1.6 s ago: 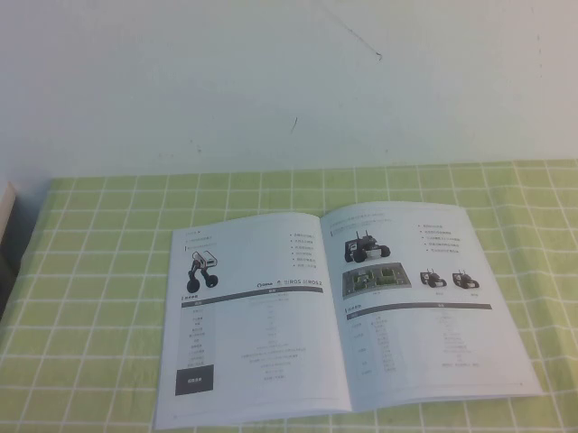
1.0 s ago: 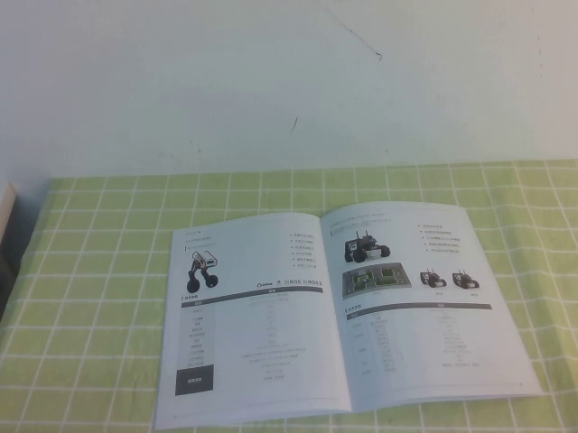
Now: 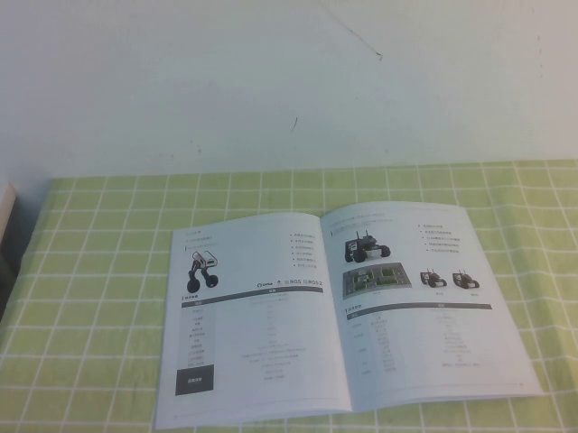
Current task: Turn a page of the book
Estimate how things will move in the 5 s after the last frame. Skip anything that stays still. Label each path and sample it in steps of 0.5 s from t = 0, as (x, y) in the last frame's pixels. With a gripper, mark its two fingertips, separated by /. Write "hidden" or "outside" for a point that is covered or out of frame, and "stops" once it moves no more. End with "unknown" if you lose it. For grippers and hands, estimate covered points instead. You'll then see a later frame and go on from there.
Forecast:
robot's left gripper: outside outside outside (9, 405)/(9, 405) (26, 387)/(26, 387) (98, 269)/(99, 269) (243, 275)/(243, 275) (275, 291)/(275, 291) (273, 322)/(273, 322) (276, 326)/(276, 326) (278, 326)/(278, 326)

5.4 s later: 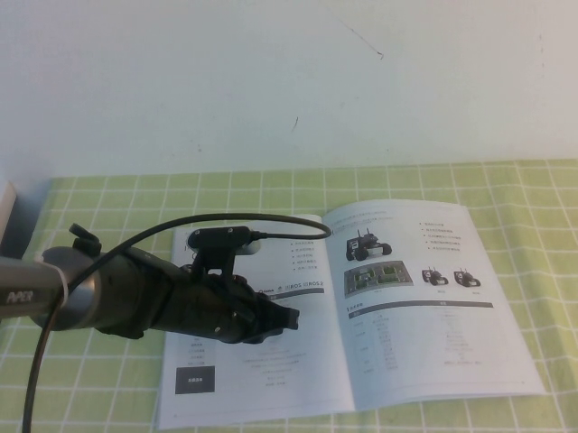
robot's right gripper: outside (505, 276)/(521, 280) (499, 276)/(515, 279) (494, 292)/(509, 294) (496, 288)/(510, 290) (506, 278)/(520, 280) (483, 293)/(496, 293) (485, 294)/(499, 296) (493, 294)/(508, 295) (485, 288)/(501, 290) (486, 289)/(502, 291)

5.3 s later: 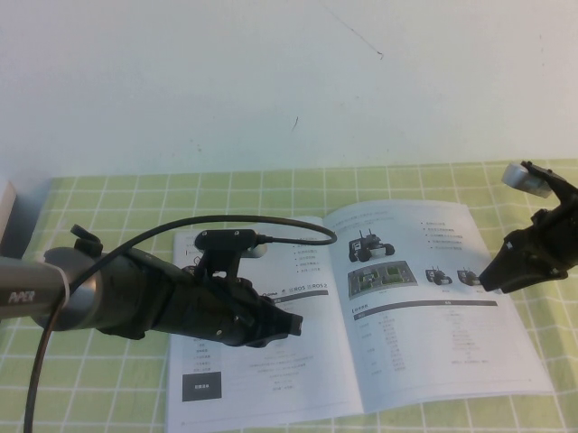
robot's right gripper: (482, 286)/(497, 288) (489, 293)/(505, 295) (478, 296)/(494, 297) (483, 297)/(499, 299) (489, 290)/(506, 291) (489, 285)/(507, 286) (484, 290)/(501, 292) (473, 286)/(489, 289) (474, 289)/(490, 292) (487, 299)/(504, 301) (466, 296)/(482, 298)

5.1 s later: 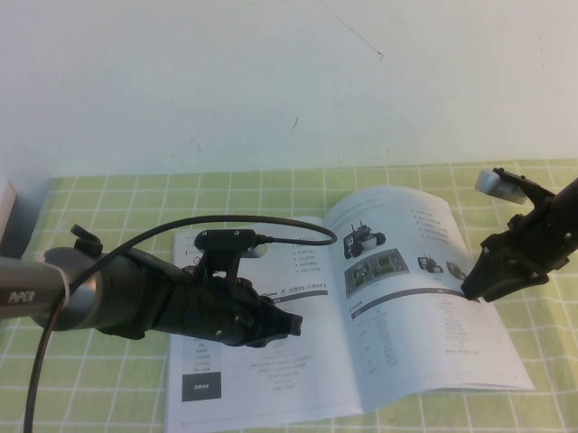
robot's right gripper: (463, 295)/(479, 297) (452, 285)/(467, 289) (435, 267)/(448, 273) (461, 276)/(471, 279) (473, 283)/(494, 285) (472, 279)/(497, 282) (463, 279)/(487, 285) (450, 275)/(472, 283) (447, 257)/(467, 268) (485, 283)/(494, 286) (486, 291)/(505, 293)

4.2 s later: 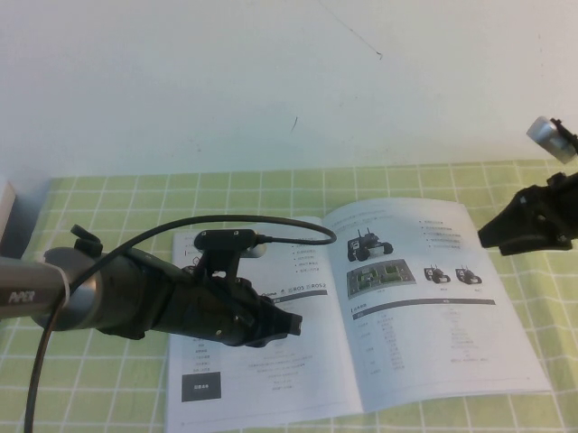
robot's left gripper: (282, 329)/(282, 329) (282, 329)/(282, 329) (282, 329)/(282, 329) (282, 329)/(282, 329) (282, 329)/(282, 329) (282, 329)/(282, 329) (283, 329)/(283, 329) (339, 292)/(339, 292) (321, 320)/(322, 320) stops
robot's right gripper: (478, 241)/(494, 248) (485, 286)/(492, 287) (485, 291)/(506, 293) (473, 297)/(494, 302) (461, 288)/(478, 295) (441, 282)/(454, 293) (430, 259)/(438, 272) (434, 273)/(443, 284) (498, 291)/(499, 291) (500, 296)/(505, 297) (493, 308)/(506, 311)

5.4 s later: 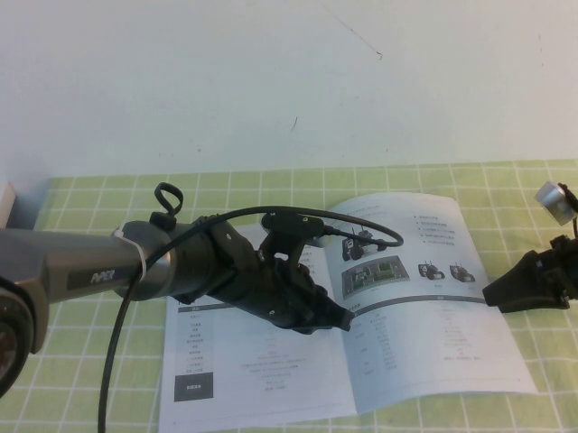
open booklet: (339, 312) (341, 314) (341, 314) (341, 314) (326, 309) (323, 309) stops
robot's right gripper: (484, 300)/(495, 307) (478, 287)/(486, 294) (516, 281)/(516, 281) (510, 274)/(510, 275) (500, 300)/(511, 310) (478, 319)/(490, 325) (489, 286)/(493, 287) (508, 302)/(512, 303) (491, 326)/(491, 326) (459, 309)/(475, 313) (486, 325)/(498, 325)

